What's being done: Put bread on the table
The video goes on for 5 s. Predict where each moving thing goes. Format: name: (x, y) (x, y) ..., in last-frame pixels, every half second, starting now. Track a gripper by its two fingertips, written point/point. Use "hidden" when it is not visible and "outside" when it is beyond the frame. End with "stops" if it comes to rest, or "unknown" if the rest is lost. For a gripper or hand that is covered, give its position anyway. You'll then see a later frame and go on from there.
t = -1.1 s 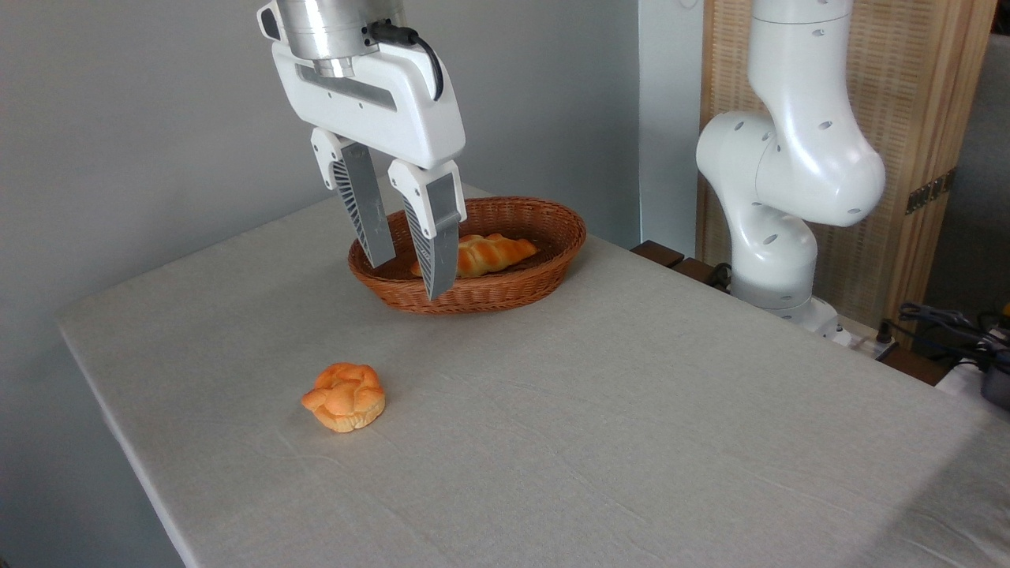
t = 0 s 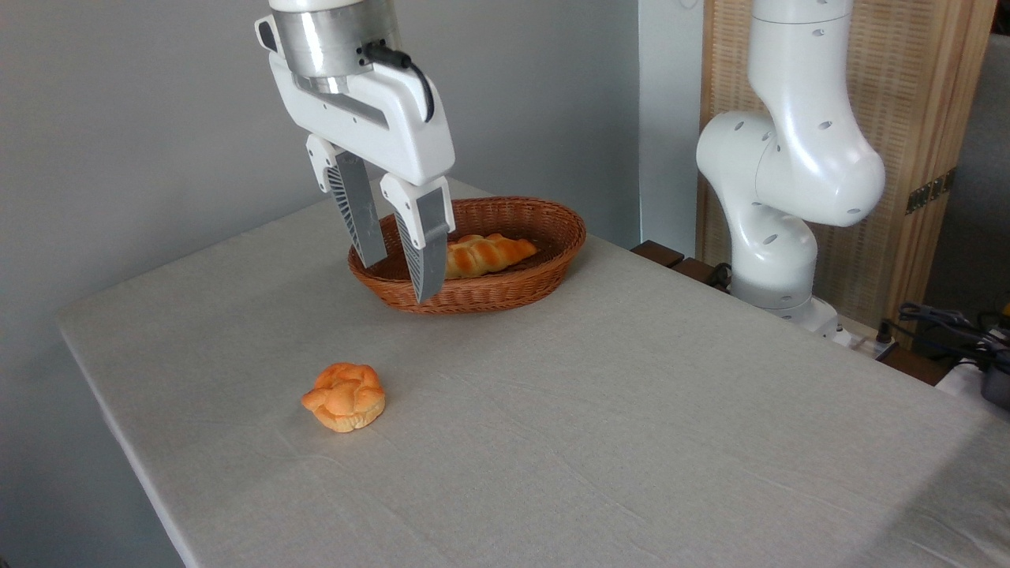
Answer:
long braided bread: (472, 257) (472, 257) (472, 257) (472, 257) (472, 257) (472, 256) (472, 256) (466, 253) (443, 212) (445, 249) (469, 355)
robot gripper: (421, 303)/(369, 267) (443, 288)/(409, 252) (465, 272)/(449, 238) (486, 257)/(489, 224) (481, 263)/(484, 236) (477, 269)/(480, 248) (472, 275)/(475, 260) (467, 269)/(470, 256) (447, 224)/(448, 213) (451, 262)/(449, 249) (476, 369)/(472, 354)

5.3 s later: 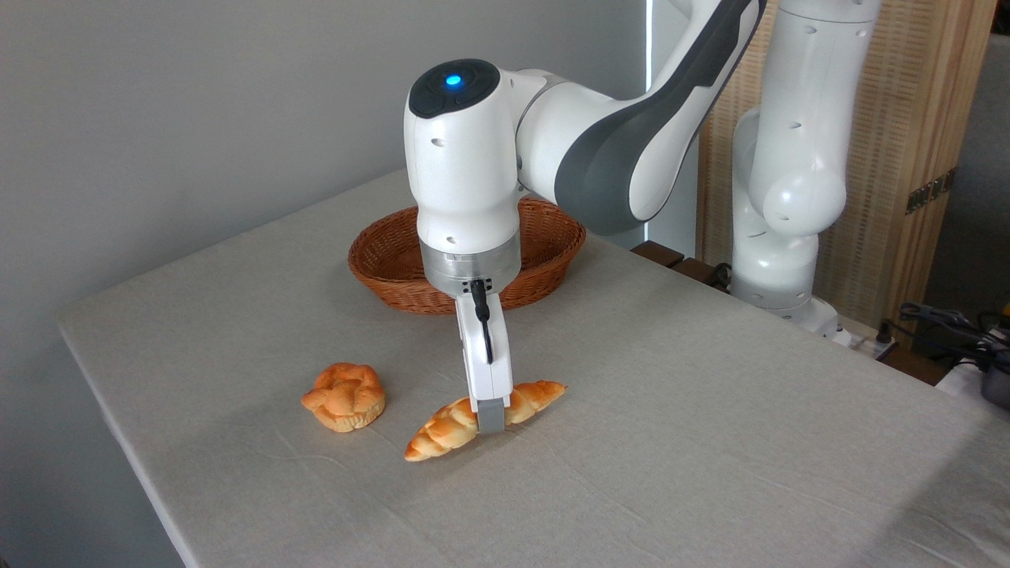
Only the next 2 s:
long braided bread: (483, 418) (491, 440) stops
robot gripper: (491, 434)/(486, 417) (521, 470)/(494, 410) (483, 374)/(423, 328) (437, 284)/(374, 249) (410, 290)/(357, 259)

